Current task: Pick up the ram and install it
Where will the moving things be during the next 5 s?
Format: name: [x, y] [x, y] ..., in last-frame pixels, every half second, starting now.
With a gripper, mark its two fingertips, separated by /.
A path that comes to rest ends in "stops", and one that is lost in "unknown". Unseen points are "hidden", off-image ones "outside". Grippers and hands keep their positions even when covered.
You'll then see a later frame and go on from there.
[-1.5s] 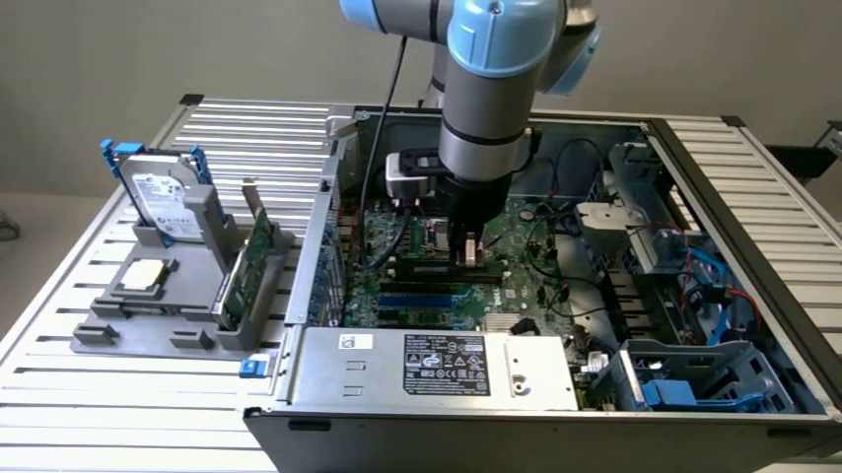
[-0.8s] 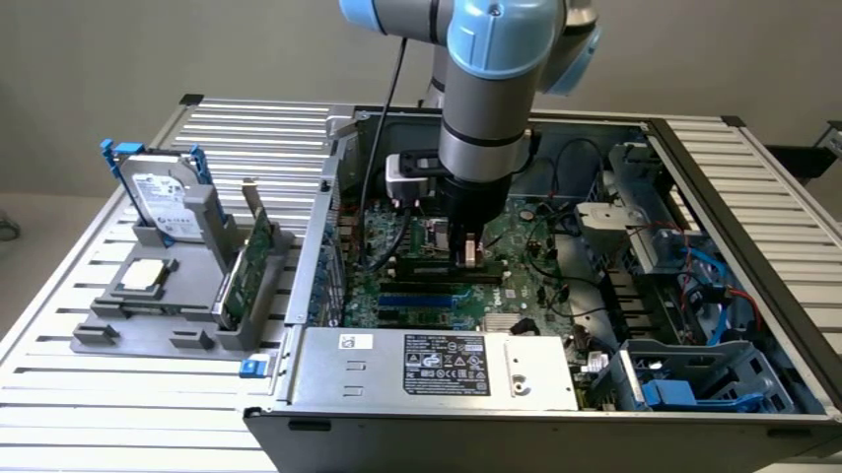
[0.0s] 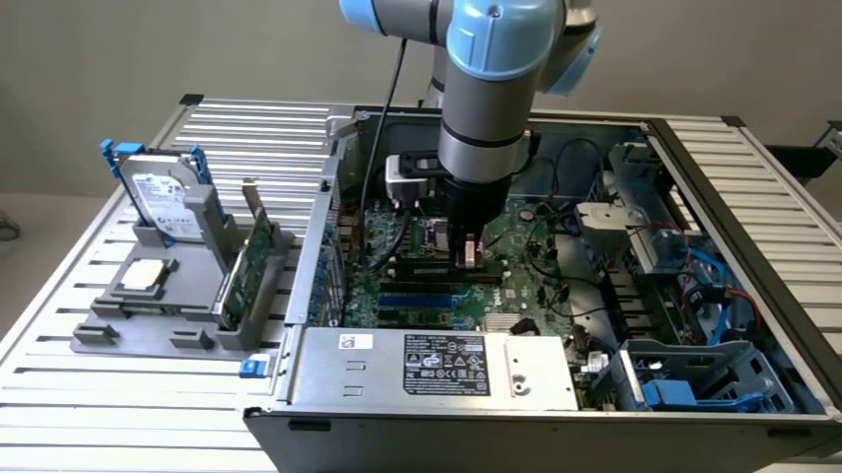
gripper: [456, 271]/[456, 274] [455, 271]/[455, 274] [455, 271]/[455, 274] [454, 271]/[455, 274] [454, 270]/[455, 274] [454, 264]/[455, 281] [453, 256]/[456, 279] [454, 248]/[456, 271] [454, 245]/[456, 259] [452, 249]/[452, 251] [443, 250]/[443, 250]

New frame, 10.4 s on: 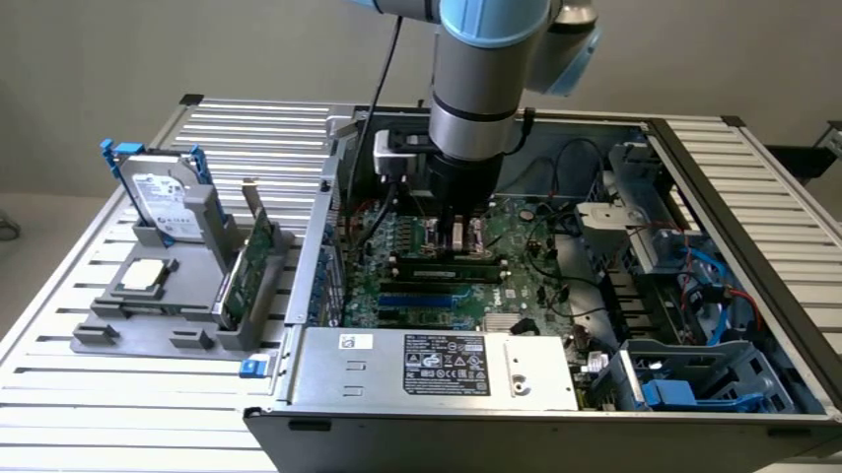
gripper: [444, 258]/[444, 258] [456, 255]/[456, 256] [463, 253]/[463, 253] stops

